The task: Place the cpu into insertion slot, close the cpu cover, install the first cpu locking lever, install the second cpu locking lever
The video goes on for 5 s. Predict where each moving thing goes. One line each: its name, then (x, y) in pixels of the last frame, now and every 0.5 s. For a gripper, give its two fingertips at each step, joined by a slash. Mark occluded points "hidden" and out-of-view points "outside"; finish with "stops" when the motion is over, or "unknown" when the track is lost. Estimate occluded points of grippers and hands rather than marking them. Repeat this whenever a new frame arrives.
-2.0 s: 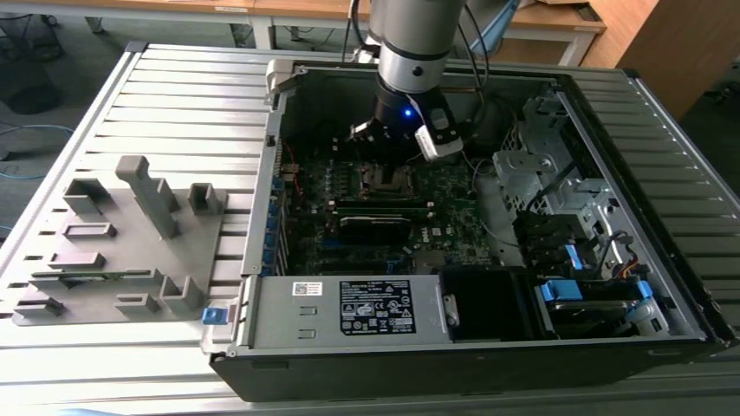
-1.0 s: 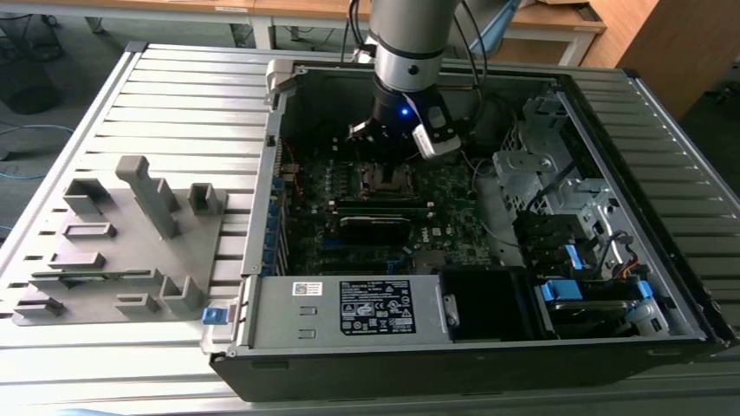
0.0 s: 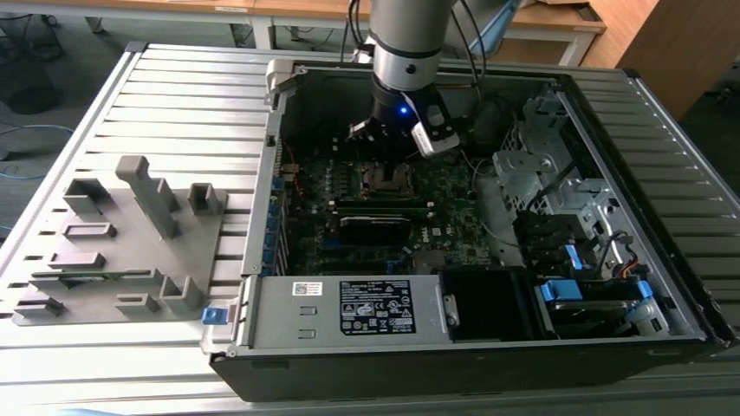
gripper: (390, 173)/(389, 173) (387, 173)/(387, 173) (381, 173)/(380, 173) (378, 173)/(377, 173) (375, 173)/(374, 173) stops

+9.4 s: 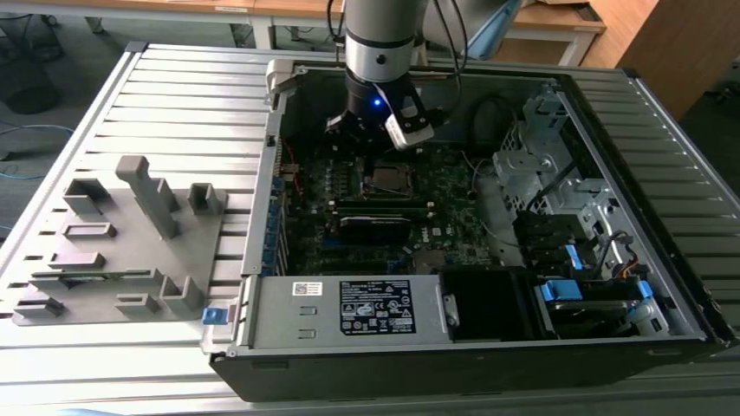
gripper: (371, 168)/(371, 168) (373, 168)/(373, 168) (379, 168)/(379, 168) (386, 168)/(385, 168) (391, 168)/(390, 168) stops

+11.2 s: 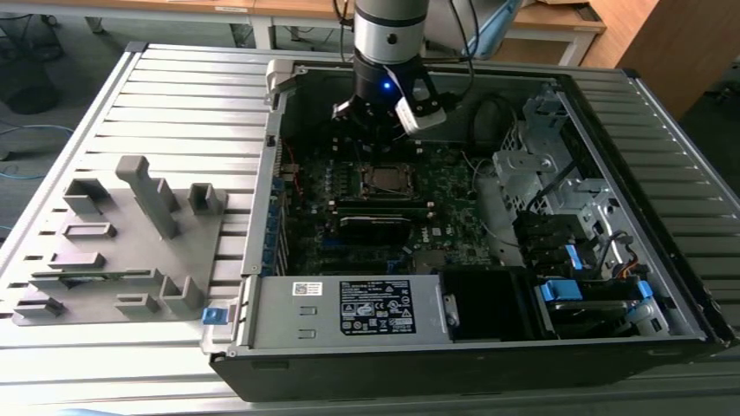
gripper: (378, 158)/(378, 158) (378, 157)/(378, 157) (379, 153)/(378, 153) (379, 149)/(379, 149) (375, 149)/(375, 149) (363, 149)/(363, 149) (355, 150)/(354, 150) (353, 150)/(353, 150) (348, 150)/(348, 150) stops

